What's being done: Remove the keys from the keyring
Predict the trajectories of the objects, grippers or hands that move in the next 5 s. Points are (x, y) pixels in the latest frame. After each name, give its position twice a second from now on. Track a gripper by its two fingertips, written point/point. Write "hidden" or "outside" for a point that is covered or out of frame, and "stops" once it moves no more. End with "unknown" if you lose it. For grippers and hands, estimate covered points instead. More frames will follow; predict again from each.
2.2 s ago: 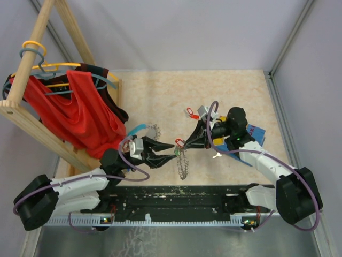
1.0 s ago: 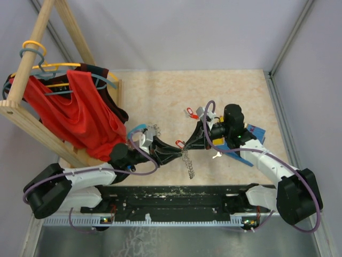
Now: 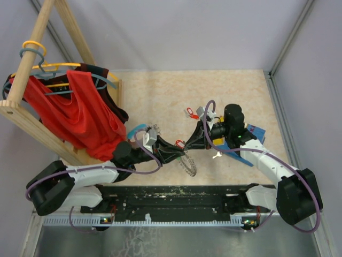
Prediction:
robot's left gripper: (184, 150)/(184, 153) (184, 151)/(185, 153) (185, 151)/(185, 152) (185, 152)/(185, 152) (183, 152)/(183, 152) (180, 150)/(180, 150) (179, 150)/(179, 150) (178, 151)/(179, 155) (177, 149)/(179, 156) (182, 150)/(183, 153) (183, 150)/(184, 152)

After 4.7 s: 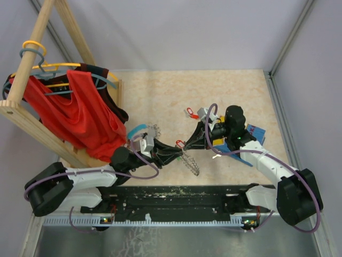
large metal keyring with green tag: (189, 162) (186, 164) (184, 164) (181, 163) (179, 163) (181, 162) (184, 161) (187, 161) (186, 162) stops

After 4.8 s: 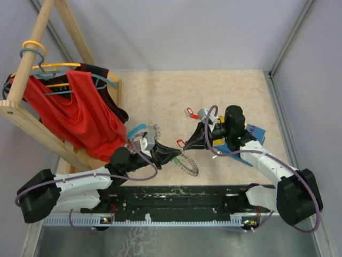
robot's left gripper: (181, 151)/(181, 151) (178, 149)/(178, 149) (178, 149)/(180, 153) (174, 146)/(177, 154) (179, 146)/(181, 150) (182, 149)/(182, 151) stops

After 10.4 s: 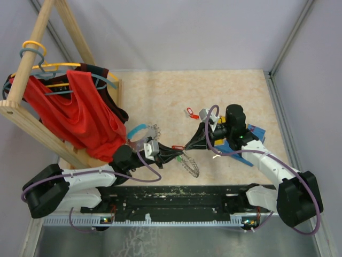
large metal keyring with green tag: (188, 163) (185, 161) (180, 159) (181, 160) (181, 160) (181, 163) (180, 163) (181, 164) stops
key with red tag: (179, 147) (179, 145) (179, 146) (180, 147) (178, 149) (182, 155) (182, 155) (181, 154) stops
robot's left gripper: (183, 152)/(183, 152) (181, 149)/(181, 149) (176, 145)/(176, 145) (176, 147)/(176, 147) (177, 151)/(177, 151) (178, 153)/(178, 153) (179, 153)/(179, 153) (179, 153)/(179, 153) (179, 153)/(179, 153) (177, 150)/(179, 154) (179, 147)/(181, 154)
robot's right gripper: (185, 147)/(185, 147) (185, 146)/(184, 146) (184, 145)/(184, 144) (184, 147)/(184, 145) (185, 155)/(182, 145) (184, 153)/(182, 146) (183, 157)/(182, 153) (182, 156)/(181, 152) stops

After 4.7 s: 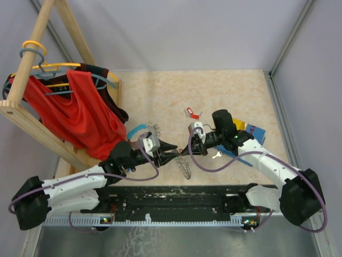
large metal keyring with green tag: (183, 164) (184, 163) (184, 163) (182, 163) (180, 163) (180, 163) (180, 163) (180, 163) (180, 163) (179, 163) (174, 163)
key with red tag: (181, 152) (181, 152) (181, 152) (180, 153) (180, 155) (180, 156) (180, 156) (180, 156) (180, 157) (181, 155) (187, 140)
robot's left gripper: (177, 147)/(180, 153) (178, 150)/(180, 157) (180, 154)/(181, 156) (180, 155)/(180, 155) (178, 154)/(178, 154) (178, 155)/(178, 155) (178, 155)/(178, 155) (178, 155)/(178, 155) (176, 155)/(176, 155) (176, 155)/(176, 155) (171, 154)/(171, 154)
robot's right gripper: (181, 154)/(181, 153) (181, 154)/(181, 153) (181, 153)/(181, 153) (181, 154)/(181, 153) (181, 156)/(180, 151) (180, 156)/(179, 152) (180, 154)/(180, 153) (180, 154)/(180, 153) (180, 154)/(180, 154) (180, 154)/(180, 153) (187, 137)/(187, 137)

